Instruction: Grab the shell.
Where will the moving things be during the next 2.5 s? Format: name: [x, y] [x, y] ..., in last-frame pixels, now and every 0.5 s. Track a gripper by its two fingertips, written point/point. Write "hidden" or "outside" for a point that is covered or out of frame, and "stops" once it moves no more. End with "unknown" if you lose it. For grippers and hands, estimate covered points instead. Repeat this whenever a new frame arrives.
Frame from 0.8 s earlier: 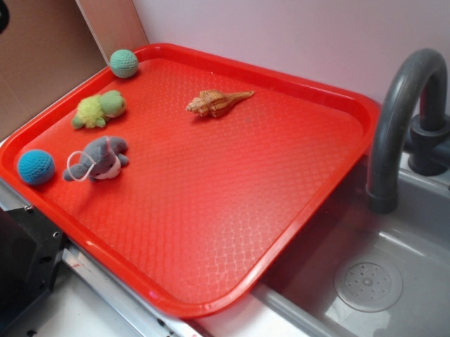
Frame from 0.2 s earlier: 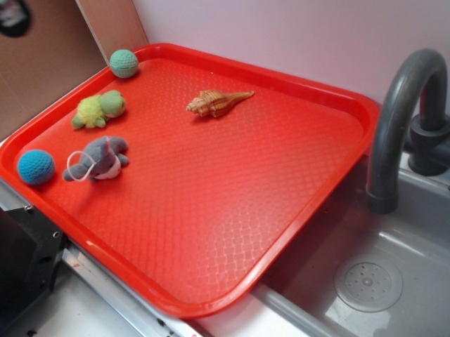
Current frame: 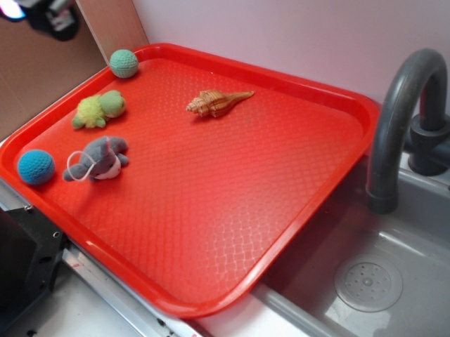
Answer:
robot's right gripper: [23, 15]/[63, 28] [124, 32]/[153, 52] [177, 58]/[200, 76] [202, 87]/[220, 105] [219, 105]/[236, 125] [220, 109]/[235, 127]

